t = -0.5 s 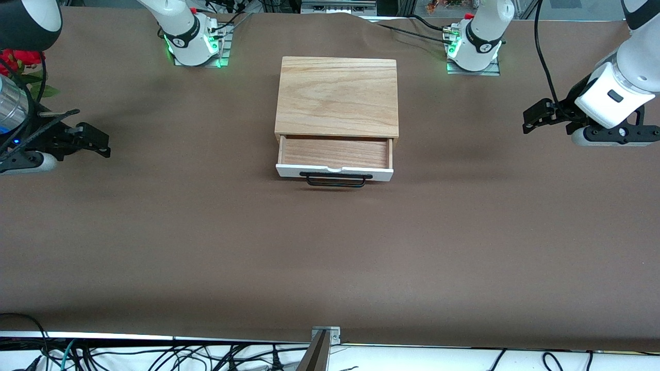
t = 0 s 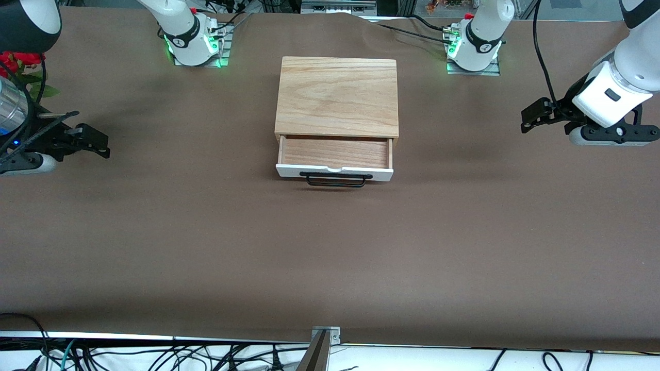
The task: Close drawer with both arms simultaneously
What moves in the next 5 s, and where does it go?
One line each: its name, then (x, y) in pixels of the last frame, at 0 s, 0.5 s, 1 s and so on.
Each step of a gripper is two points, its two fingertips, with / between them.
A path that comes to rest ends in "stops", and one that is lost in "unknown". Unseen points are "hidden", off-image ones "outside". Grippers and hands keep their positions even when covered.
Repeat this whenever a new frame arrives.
robot's left gripper: (523, 129)/(563, 130) (522, 130)/(562, 131) (521, 130)/(560, 131) (517, 128)/(556, 129) (517, 128)/(556, 129) (510, 132)/(549, 134) (488, 139)/(524, 143) (414, 167)/(446, 176) (370, 175)/(398, 185) (357, 175)/(384, 185) (357, 175)/(384, 185)
robot's right gripper: (65, 158)/(107, 155) (64, 158)/(106, 155) (64, 158)/(106, 155) (63, 158)/(105, 155) (62, 158)/(104, 155) (62, 158)/(104, 156) (87, 175)/(127, 170) (172, 201)/(202, 194) (232, 215)/(260, 207) (271, 210)/(297, 202) (291, 199)/(316, 190)

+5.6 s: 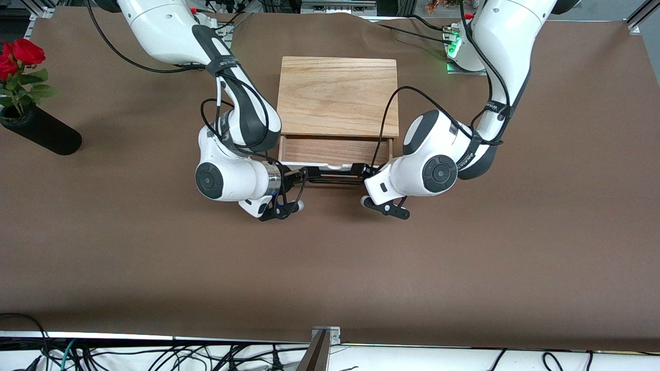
white-fronted wooden drawer: (335, 160) (335, 156) (336, 150) (336, 145) stops
robot's left gripper: (357, 173)/(384, 183) (356, 168)/(382, 177) (356, 162)/(383, 172) (358, 155)/(384, 166) (362, 147)/(388, 158) (364, 142)/(390, 153) (384, 149)/(413, 159) (468, 168)/(505, 173) (546, 149)/(589, 146) (533, 138)/(574, 137) (535, 138)/(576, 135)
robot's right gripper: (293, 183)/(318, 175) (292, 174)/(317, 166) (293, 168)/(318, 159) (297, 157)/(321, 147) (303, 150)/(327, 141) (300, 153)/(324, 143) (289, 166)/(313, 158) (239, 196)/(266, 189) (168, 214)/(199, 209) (95, 210)/(134, 206) (37, 180)/(83, 177)

